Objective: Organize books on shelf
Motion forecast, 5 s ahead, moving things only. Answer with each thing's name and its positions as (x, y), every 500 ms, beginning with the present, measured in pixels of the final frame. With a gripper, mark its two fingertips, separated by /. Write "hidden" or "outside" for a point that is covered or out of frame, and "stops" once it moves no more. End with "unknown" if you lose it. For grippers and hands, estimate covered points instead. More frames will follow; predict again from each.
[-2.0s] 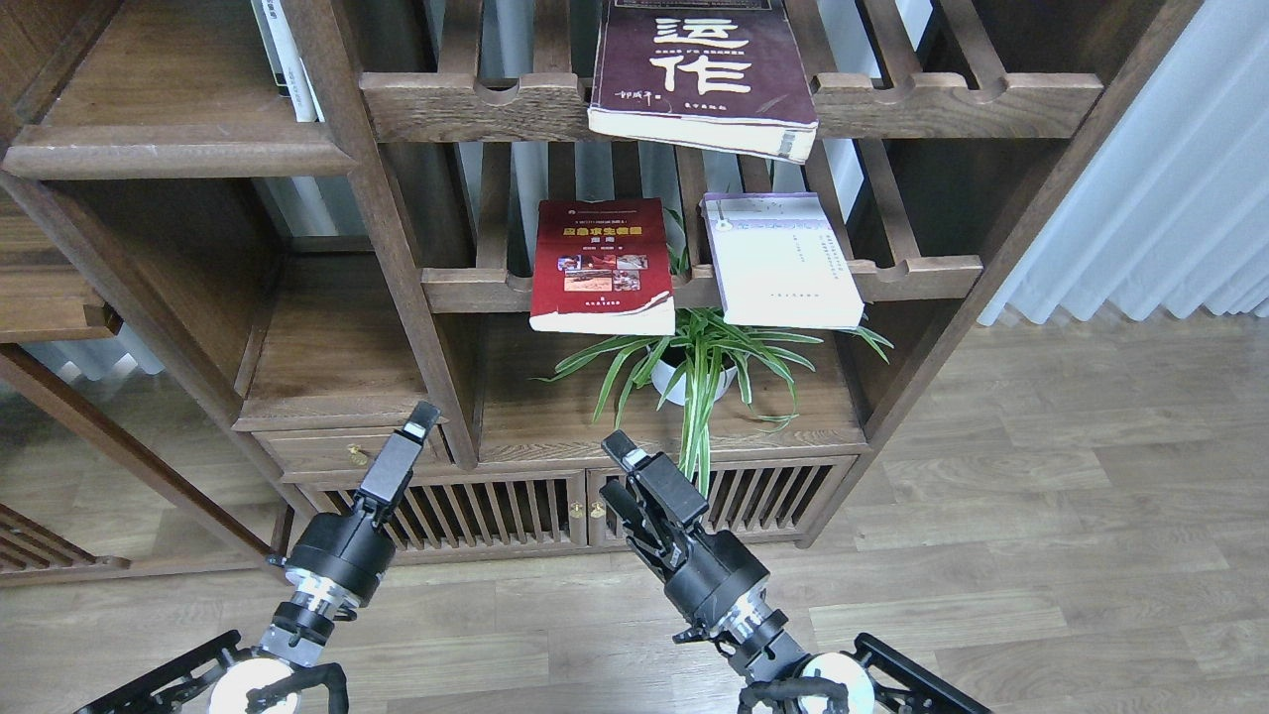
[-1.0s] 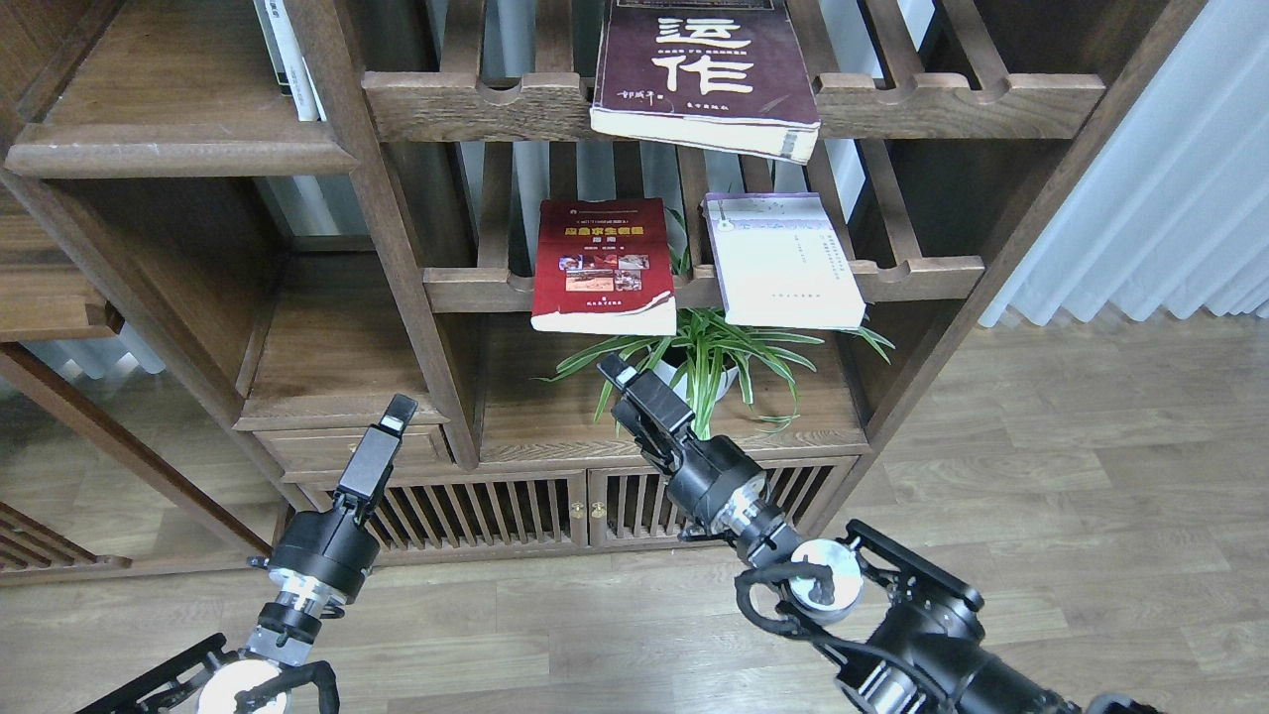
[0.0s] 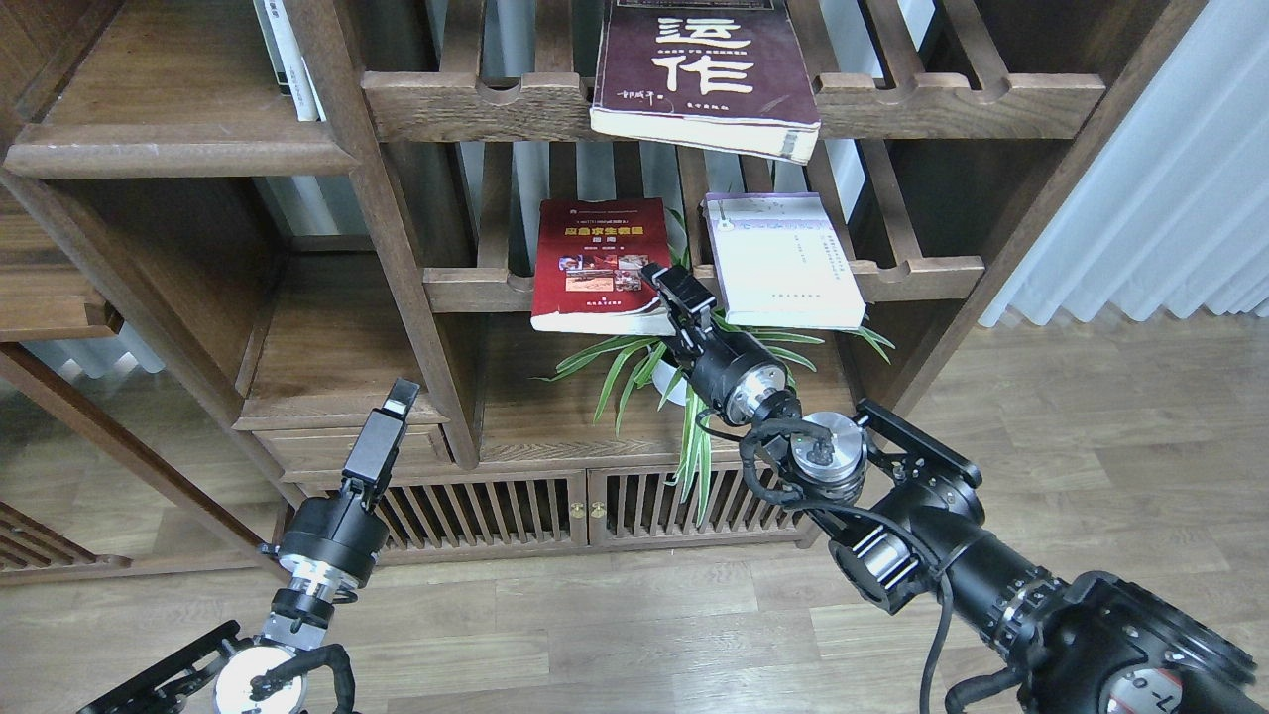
red book: (603, 264) (603, 264) (603, 264) (605, 262) (591, 228) (557, 275) (555, 360) (547, 430) (514, 483) (478, 516) (464, 531)
robot's left gripper: (372, 376)/(457, 414) (372, 377)/(457, 415) (375, 380)/(460, 418) (380, 379)/(465, 417) (375, 370)/(458, 406) (436, 385)/(499, 438) (384, 442)/(451, 506) (368, 473)/(433, 538) (384, 478)/(447, 542) (422, 504)/(480, 570) (424, 495)/(481, 558)
robot's right gripper: (688, 286)/(624, 328) (681, 293)/(626, 325) (662, 295)/(622, 319) (656, 301)/(652, 303) (633, 266)/(629, 268) (617, 329)/(614, 331) (625, 409)/(622, 412) (621, 473)/(618, 476) (586, 510)/(583, 513) (555, 535)/(552, 539) (545, 549)/(542, 554)

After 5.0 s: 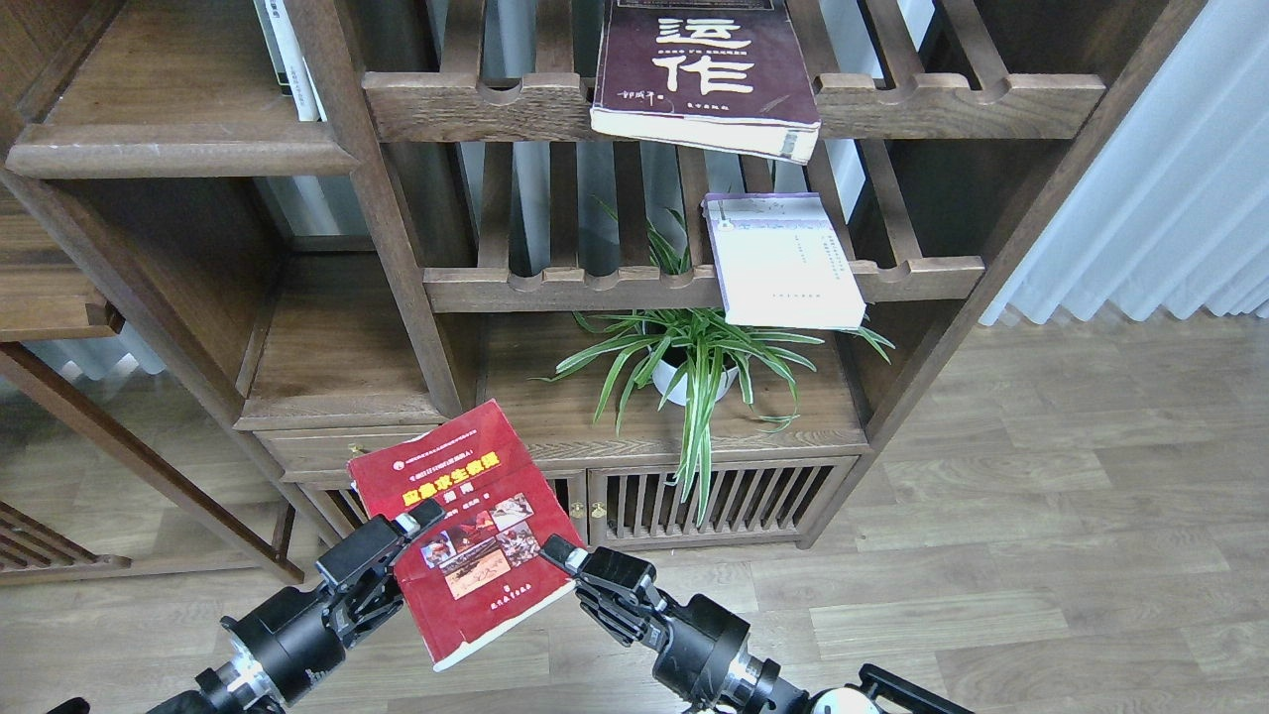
red book: (464, 532) (459, 533) (457, 533) (460, 537) (459, 536) (458, 536) (460, 537) (454, 538) (448, 538) (396, 494) (330, 400)
robot's left gripper: (424, 495)/(481, 558) (442, 503)/(486, 554) (463, 513)/(489, 545) (481, 532)/(487, 539) (481, 533)/(487, 540) (479, 535)/(485, 542) (475, 532)/(481, 539) (474, 531)/(480, 539) (460, 533)/(466, 542) (407, 491)/(411, 501) (343, 400)/(346, 410)
robot's right gripper: (545, 549)/(542, 554) (542, 551)/(539, 555) (528, 554)/(525, 559) (529, 556)/(526, 561) (540, 544)/(520, 570) (573, 515)/(516, 581) (539, 553)/(536, 556) (561, 532)/(515, 584) (620, 475)/(554, 534) (640, 457)/(572, 510) (648, 434)/(584, 489)

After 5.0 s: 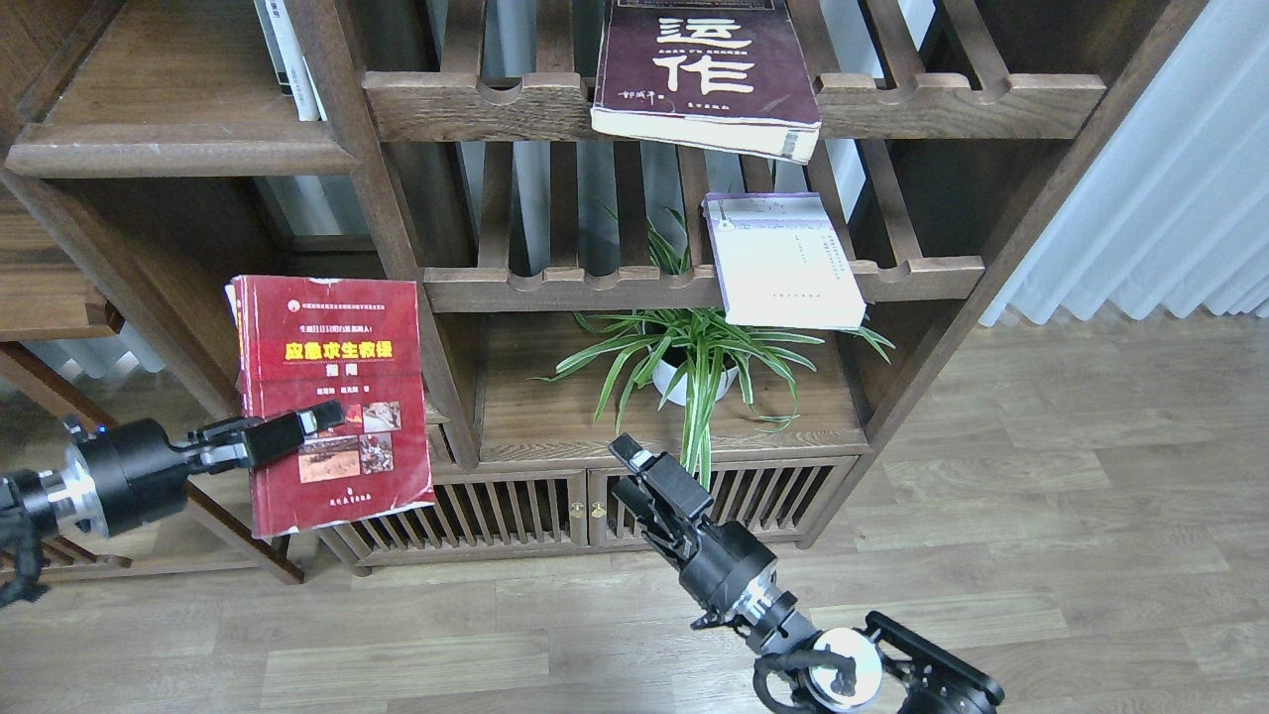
red book: (333, 405) (270, 310) (163, 197) (73, 88) (86, 33) (60, 8) hidden (32, 2) (141, 9) (162, 17) (173, 18)
robot's left gripper: (345, 402)/(347, 413) (296, 292)/(297, 302) (179, 216)/(181, 229) (37, 61)/(39, 65) outside outside outside outside outside outside outside
robot's right gripper: (647, 437)/(583, 491) (639, 410)/(578, 468) (636, 405)/(576, 465) (635, 404)/(575, 464) (635, 402)/(575, 462) (635, 401)/(575, 461) (633, 400)/(572, 460) stops

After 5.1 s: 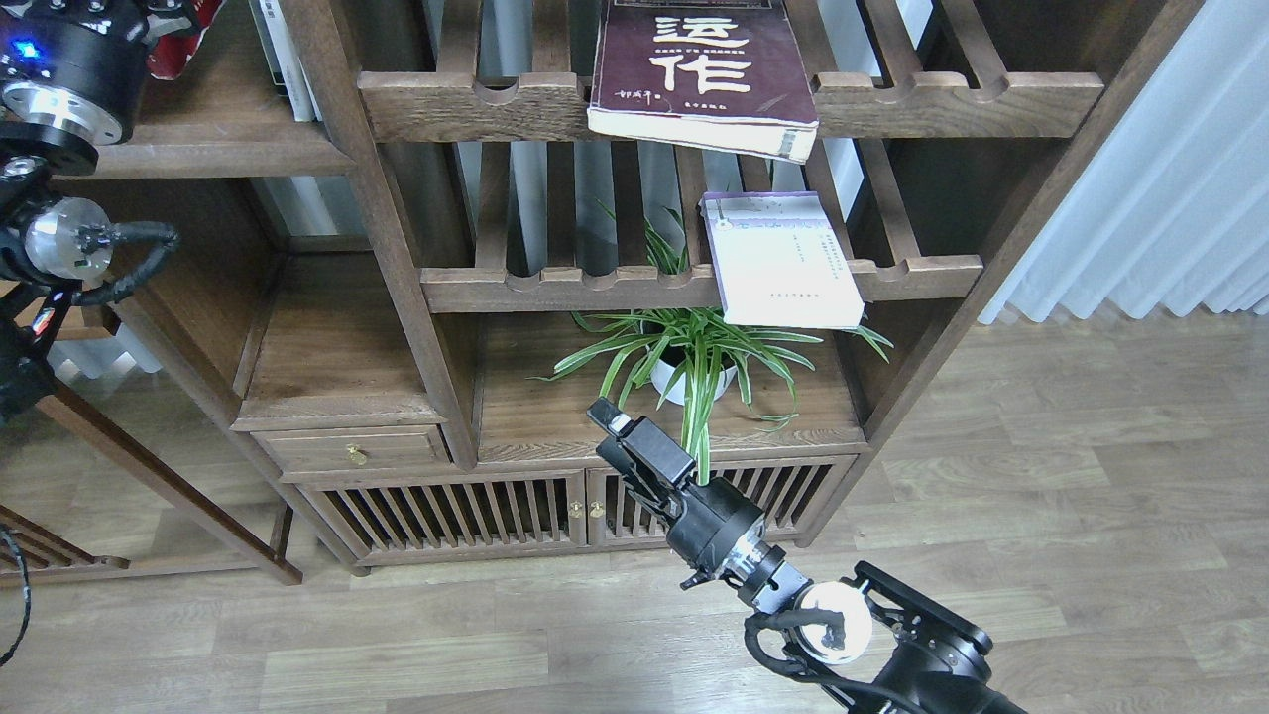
red book: (174, 18) (197, 26) (202, 33) (215, 41) stops
robot's left gripper: outside outside outside outside outside outside outside outside (214, 123)/(347, 160) (340, 295)/(449, 330) (429, 368)/(520, 415)
robot's right gripper: (626, 397)/(564, 459) (627, 397)/(565, 458) (627, 399)/(565, 460) (627, 400)/(564, 461) (627, 400)/(565, 461) (627, 399)/(565, 460) (626, 403)/(563, 464) (634, 390)/(570, 448) (706, 344)/(633, 385) (782, 311)/(708, 335) (788, 295)/(717, 317)

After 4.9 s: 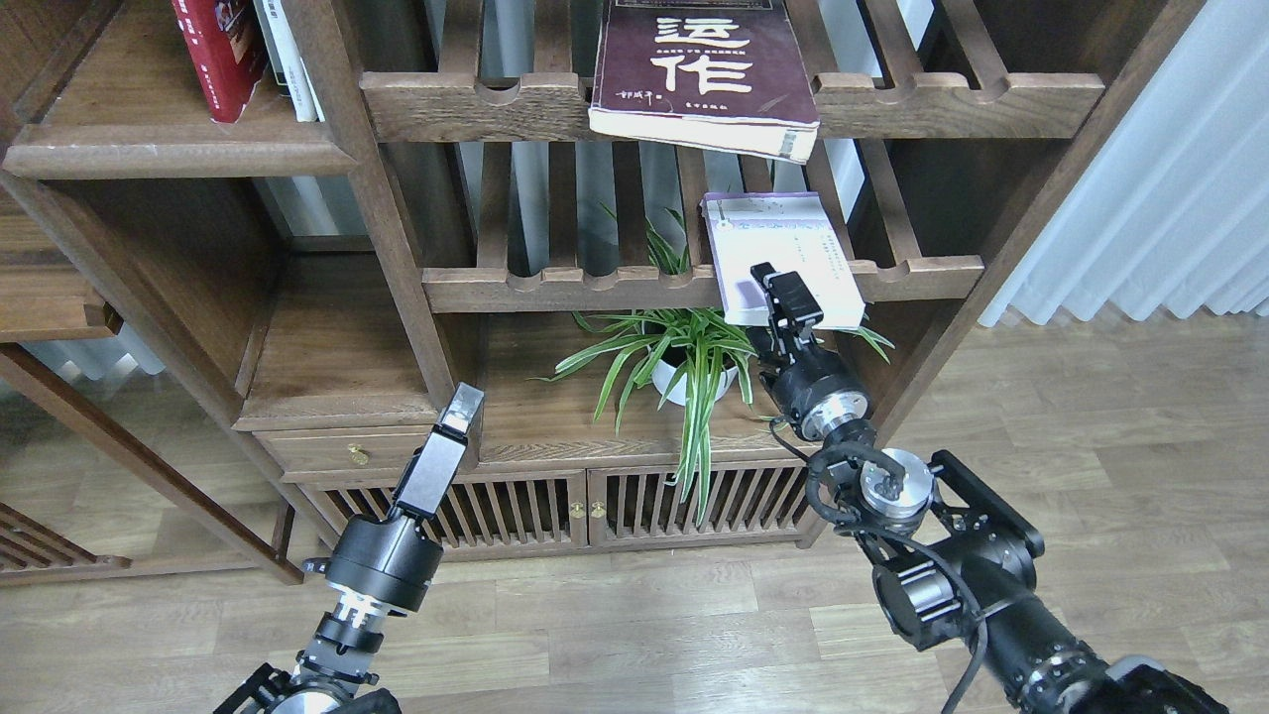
white book: (781, 260) (781, 260) (781, 260) (774, 260) (727, 276) (628, 362) (582, 399) (550, 428) (543, 431) stops
robot's left gripper: (423, 367)/(515, 413) (436, 351)/(527, 400) (443, 347)/(532, 398) (435, 344)/(527, 393) (473, 361)/(554, 419) (503, 373)/(572, 445) (501, 389)/(568, 458) (506, 396)/(569, 461) (515, 400)/(565, 453) (530, 405)/(564, 439) (550, 423)/(557, 430)
robot's right gripper: (787, 295)/(715, 318) (794, 285)/(735, 299) (784, 285)/(749, 293) (782, 275)/(779, 275) (728, 294)/(725, 295) (642, 385)/(639, 388) (599, 420)/(596, 423) (569, 452)/(566, 455) (561, 453)/(558, 456) (556, 456)/(553, 460) (551, 462)/(548, 466)

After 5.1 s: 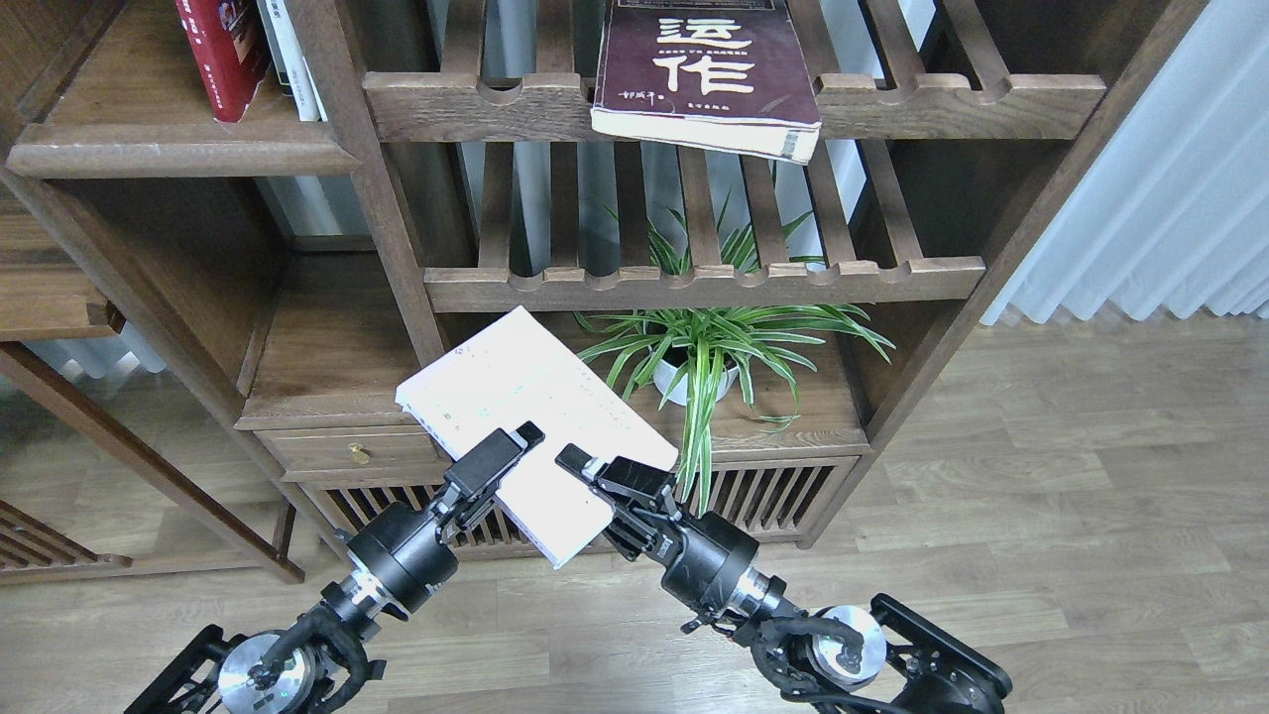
white book: (533, 432) (535, 438) (534, 437) (515, 433) (431, 397) (355, 287) (273, 188) (170, 109) (106, 71) (49, 36) (28, 20)
robot's left gripper: (549, 423)/(556, 430) (555, 429)/(560, 434) (550, 426)/(555, 431) (533, 435)/(536, 438) (460, 395)/(460, 395) (393, 265)/(393, 265) (312, 198)/(312, 198) (207, 108)/(209, 110) (134, 78)/(137, 81) outside outside
robot's right gripper: (551, 464)/(547, 468) (554, 466)/(533, 491) (585, 444)/(534, 503) (653, 385)/(587, 432) (670, 371)/(602, 415) (664, 362)/(597, 409) (666, 360)/(598, 407) (667, 359)/(600, 406) (665, 361)/(598, 408) stops

